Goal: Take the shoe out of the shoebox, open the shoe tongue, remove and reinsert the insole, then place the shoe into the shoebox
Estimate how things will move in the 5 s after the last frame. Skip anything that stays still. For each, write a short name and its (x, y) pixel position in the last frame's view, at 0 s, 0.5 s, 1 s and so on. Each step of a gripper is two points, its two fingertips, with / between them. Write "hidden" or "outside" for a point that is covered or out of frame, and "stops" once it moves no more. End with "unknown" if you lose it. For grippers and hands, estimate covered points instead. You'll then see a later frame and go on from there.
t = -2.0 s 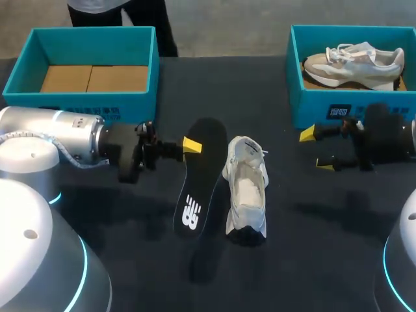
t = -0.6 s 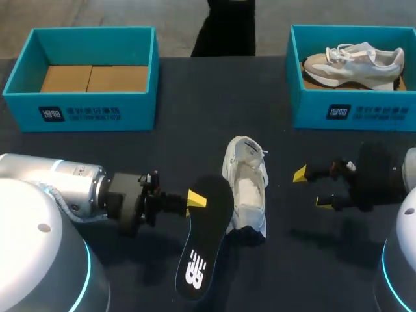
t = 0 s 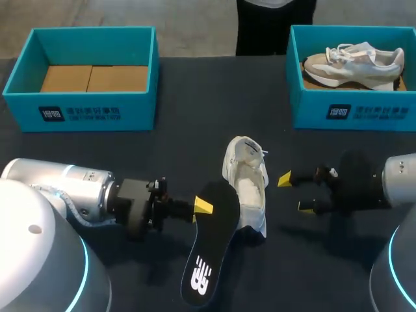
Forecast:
black insole with white logo: (211, 241) (213, 237) (220, 229) (225, 229) (229, 228) (233, 226) (235, 220) (237, 218) (238, 218) (237, 212) (236, 208)
robot's left gripper: (212, 211)/(212, 213) (213, 207)/(212, 209) (222, 202)/(222, 204) (228, 202)/(227, 204) (229, 204)/(229, 206) (234, 202)/(233, 204) (234, 198)/(234, 200) (238, 200)/(238, 202) (239, 200)/(239, 202) (237, 196)/(237, 199) (239, 193)/(238, 195)
robot's right gripper: (280, 184)/(298, 205) (276, 185)/(293, 206) (275, 185)/(292, 206) (272, 189)/(289, 210) (270, 197)/(288, 218) stops

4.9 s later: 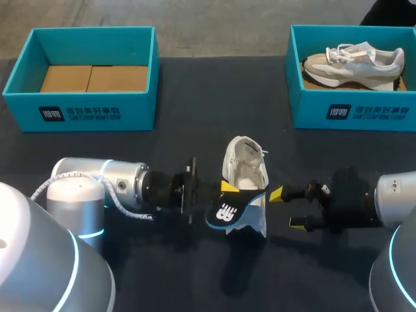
black insole with white logo: (236, 207) (238, 209) (241, 208) (244, 208) (244, 209) (243, 208) (245, 207) (247, 205) (248, 204) (249, 206) (251, 208)
robot's left gripper: (238, 193)/(238, 195) (241, 195)/(241, 197) (242, 194)/(242, 196) (246, 191)/(246, 193) (242, 194)/(242, 196) (242, 194)/(242, 196) (241, 192)/(241, 194) (242, 189)/(242, 191) (243, 189)/(243, 191) (242, 183)/(241, 194) (244, 185)/(242, 199)

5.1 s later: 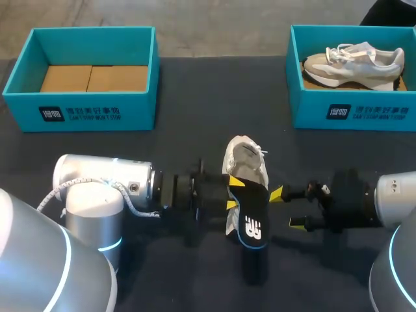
black insole with white logo: (251, 208) (252, 208) (250, 203) (245, 199) (246, 195) (247, 191) (247, 193) (247, 193) (247, 192) (247, 189) (247, 187)
robot's left gripper: (244, 186)/(242, 200) (245, 190)/(244, 201) (243, 195)/(243, 197) (238, 193)/(238, 195) (240, 191)/(240, 193) (241, 189)/(241, 190) (240, 189)/(239, 192) (241, 185)/(239, 198) (245, 190)/(243, 199) (244, 195)/(243, 196) (243, 191)/(243, 193)

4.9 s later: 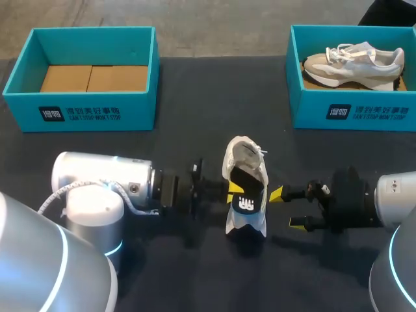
black insole with white logo: (247, 187) (248, 185) (248, 184) (248, 183) (247, 181) (247, 180) stops
robot's left gripper: (243, 192)/(243, 194) (244, 190)/(244, 192) (246, 184)/(245, 195) (248, 184)/(246, 197) (245, 194)/(245, 195) (243, 191)/(243, 192) (245, 189)/(244, 191) (248, 185)/(246, 196) (248, 189)/(246, 198) (246, 195)/(245, 196) (246, 192)/(246, 193)

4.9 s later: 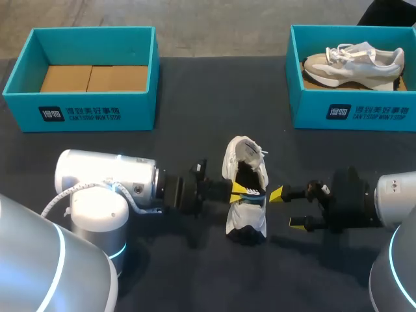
robot's left gripper: (246, 192)/(245, 194) (246, 190)/(246, 191) (248, 184)/(246, 197) (243, 194)/(243, 195) (245, 191)/(244, 192) (248, 181)/(244, 198) (241, 181)/(237, 196) (236, 167)/(231, 180) (237, 164)/(229, 175) (239, 169)/(229, 177) (243, 173)/(232, 178)
robot's right gripper: (271, 200)/(289, 221) (271, 200)/(289, 221) (271, 200)/(289, 221) (271, 200)/(289, 221) (271, 200)/(289, 221) (271, 200)/(289, 221) (271, 200)/(289, 221) (271, 199)/(289, 220) (279, 202)/(298, 219) (303, 207)/(325, 223) (326, 207)/(349, 223)

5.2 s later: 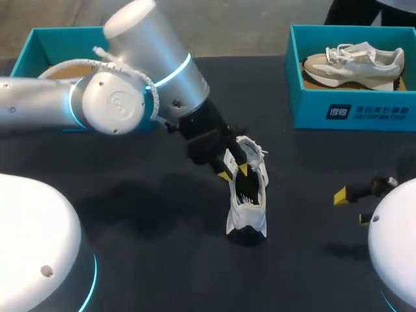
robot's left gripper: (244, 173)/(233, 177) (251, 169)/(239, 173) (250, 178)/(239, 180) (246, 192)/(236, 193) (248, 194)/(239, 195) (246, 201)/(239, 200) (245, 215)/(239, 215) (252, 216)/(247, 216) (256, 196)/(252, 196) (246, 203)/(239, 202) (244, 218)/(240, 217)
robot's right gripper: (335, 202)/(358, 219) (348, 188)/(371, 206) stops

